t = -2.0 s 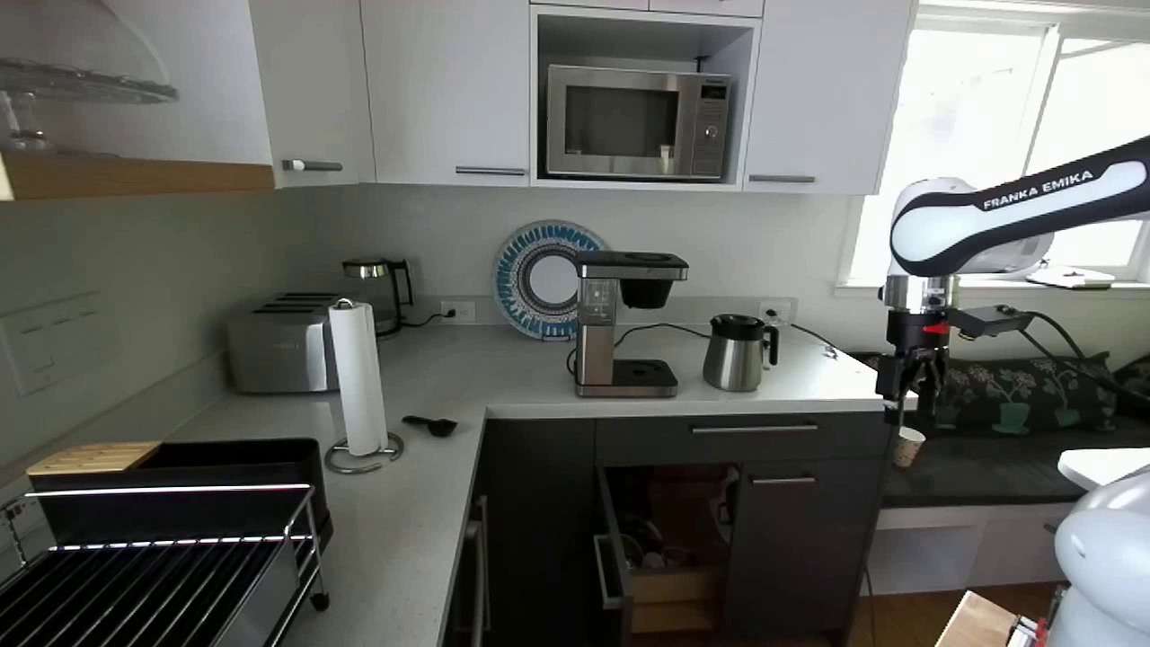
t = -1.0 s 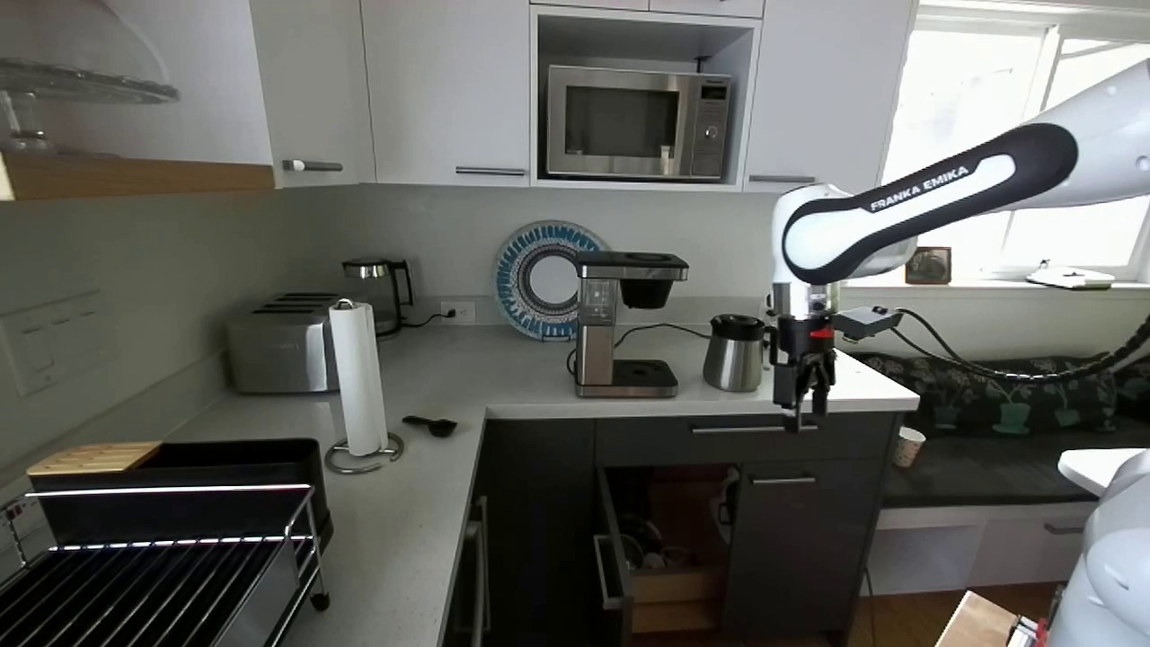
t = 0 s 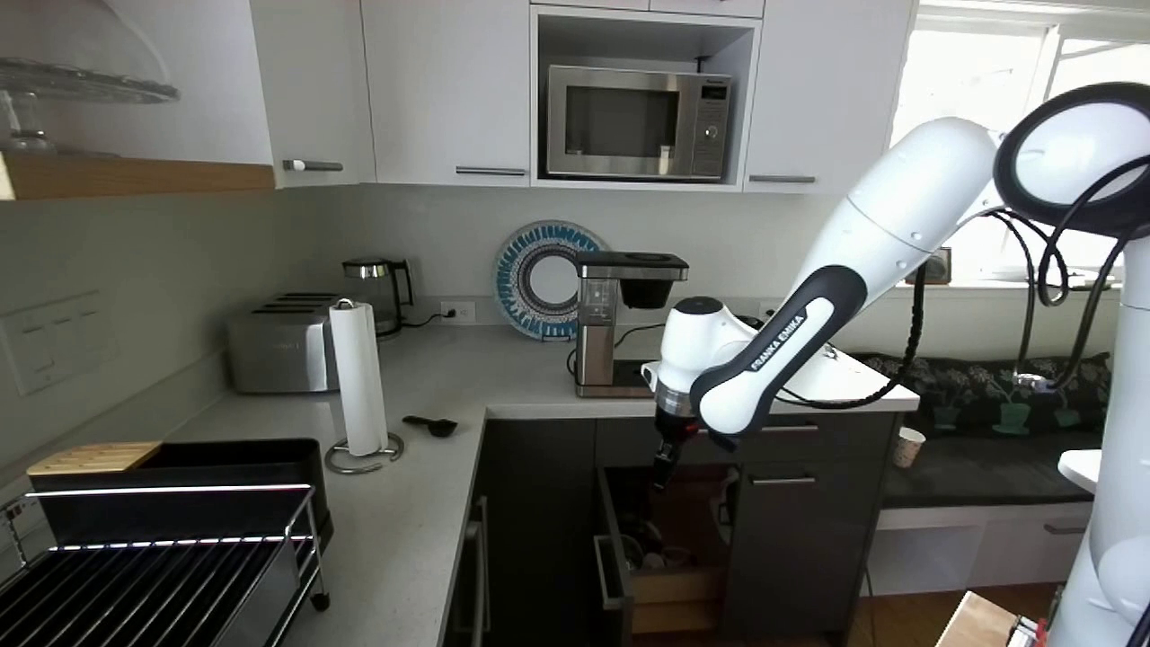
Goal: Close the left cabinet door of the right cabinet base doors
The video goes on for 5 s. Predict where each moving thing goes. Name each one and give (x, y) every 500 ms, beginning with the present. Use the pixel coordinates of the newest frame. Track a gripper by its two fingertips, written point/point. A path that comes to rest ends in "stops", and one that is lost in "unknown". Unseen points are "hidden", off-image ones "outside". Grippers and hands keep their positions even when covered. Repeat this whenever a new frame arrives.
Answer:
dark grey cabinet door: (611, 579) (611, 579) (611, 579) (611, 579) (611, 579) (611, 579) (611, 579) (618, 581) (634, 582) (654, 579) (663, 576)
gripper: (673, 458)/(660, 490) (668, 456)/(656, 488) (621, 502)/(618, 538) (611, 527)/(612, 563) (610, 532)/(611, 569) (602, 538)/(602, 577) (604, 552)/(604, 591) (609, 554)/(609, 593) (642, 556)/(644, 594) (683, 554)/(683, 590) (718, 544)/(716, 579)

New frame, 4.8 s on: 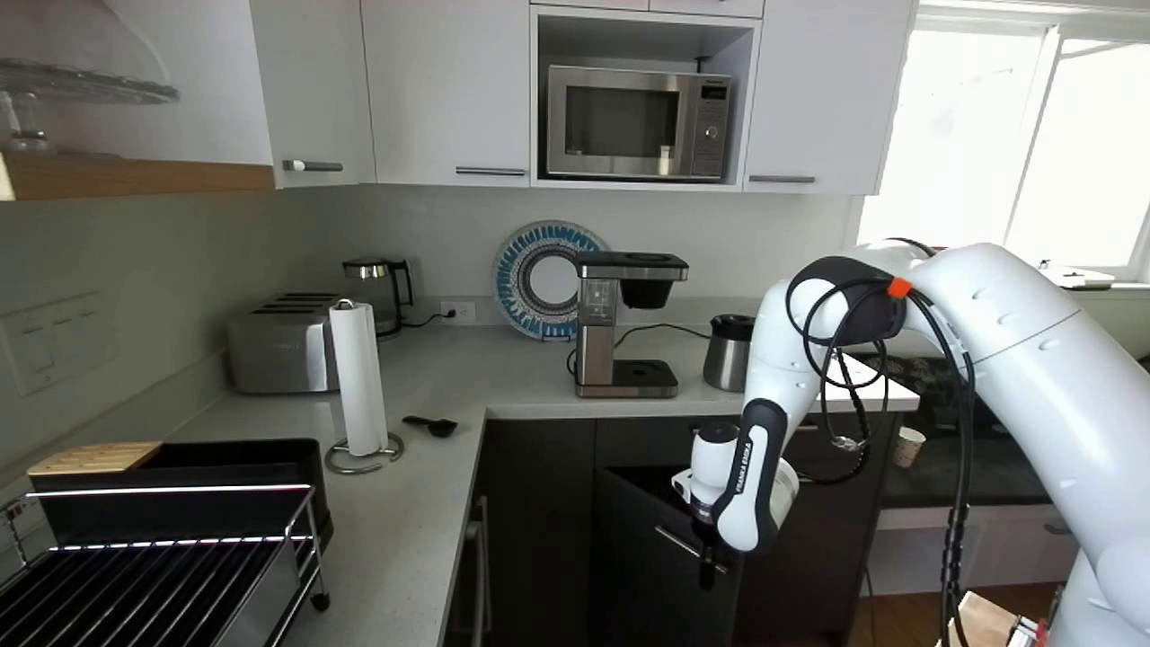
gripper: (707, 551)/(706, 587) (731, 531)/(728, 565) (747, 518)/(743, 552) (758, 501)/(754, 536) (753, 493)/(745, 528) (749, 485)/(740, 522) (753, 482)/(746, 520) (754, 481)/(748, 518) (766, 477)/(757, 513) (771, 470)/(759, 505) (761, 477)/(743, 508)

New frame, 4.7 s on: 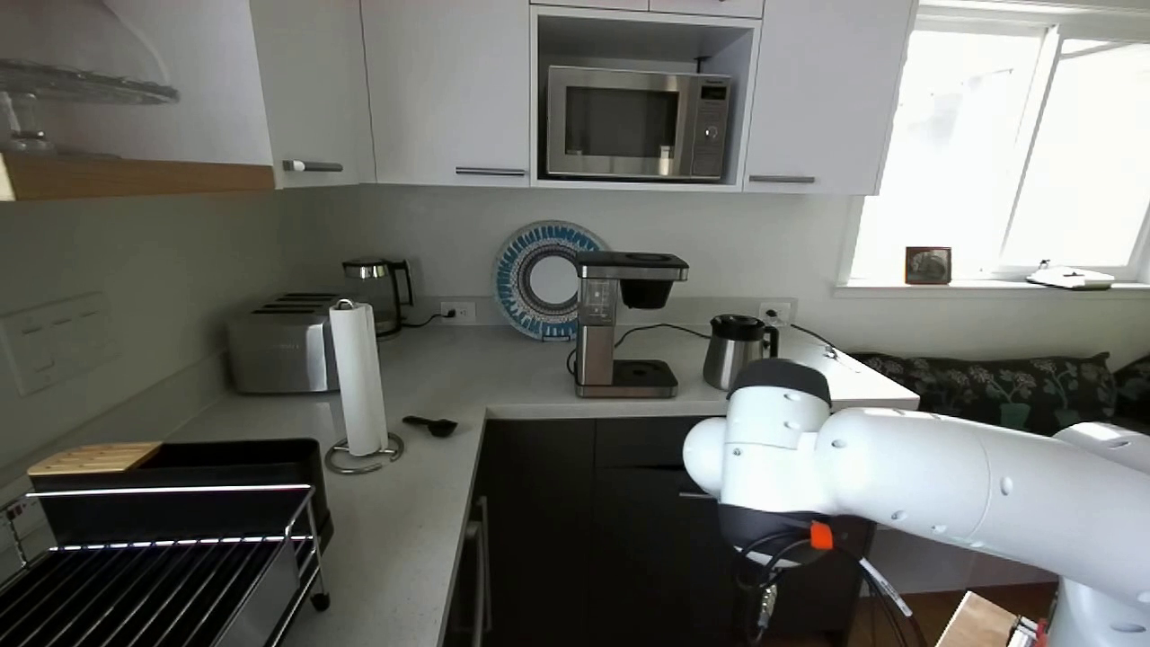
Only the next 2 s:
gripper: (770, 473)/(757, 508) (761, 477)/(740, 507) (758, 484)/(730, 507) (740, 488)/(707, 504) (737, 469)/(707, 486)

